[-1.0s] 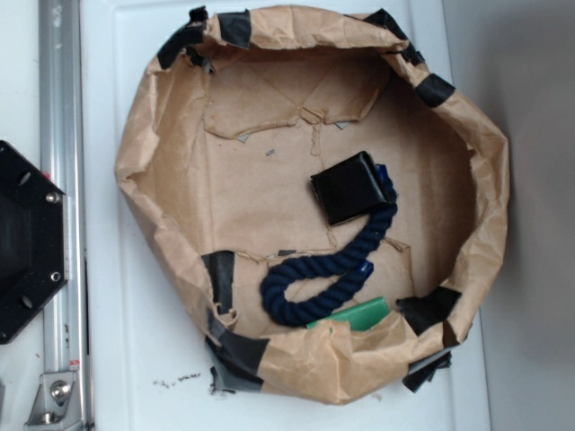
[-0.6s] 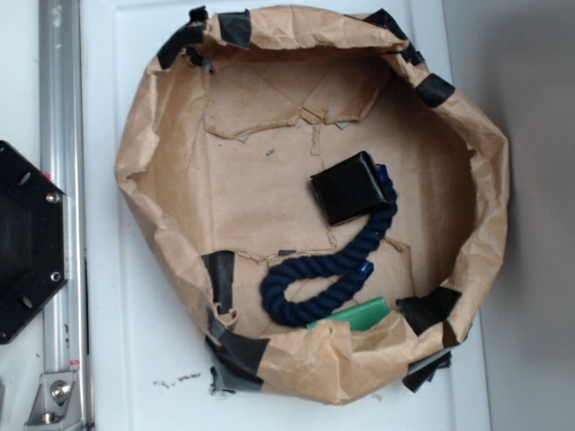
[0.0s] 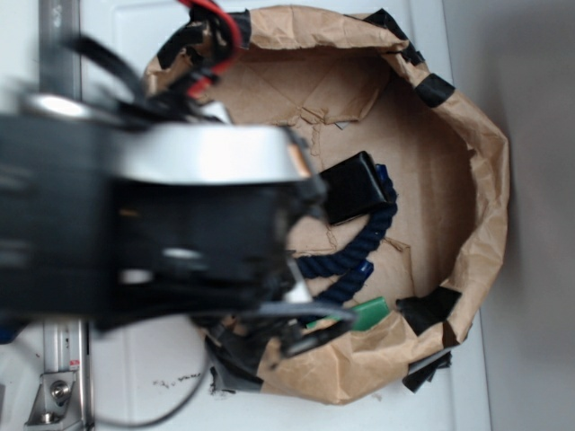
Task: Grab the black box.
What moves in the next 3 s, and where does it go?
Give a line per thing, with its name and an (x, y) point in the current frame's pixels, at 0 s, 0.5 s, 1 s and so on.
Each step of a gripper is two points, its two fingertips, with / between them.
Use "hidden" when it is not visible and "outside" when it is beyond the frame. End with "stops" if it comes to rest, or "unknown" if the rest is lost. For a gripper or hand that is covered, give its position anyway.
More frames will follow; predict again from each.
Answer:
dark blue rope: (332, 262) (332, 262) (332, 262) (333, 262) (349, 260) (341, 255) (332, 251)
black robot gripper: (232, 142)/(287, 273) (269, 149)/(321, 261) (304, 151)/(350, 259) (334, 152)/(369, 239) (382, 163)/(411, 232) (347, 159)/(374, 224) (300, 142)/(325, 214)

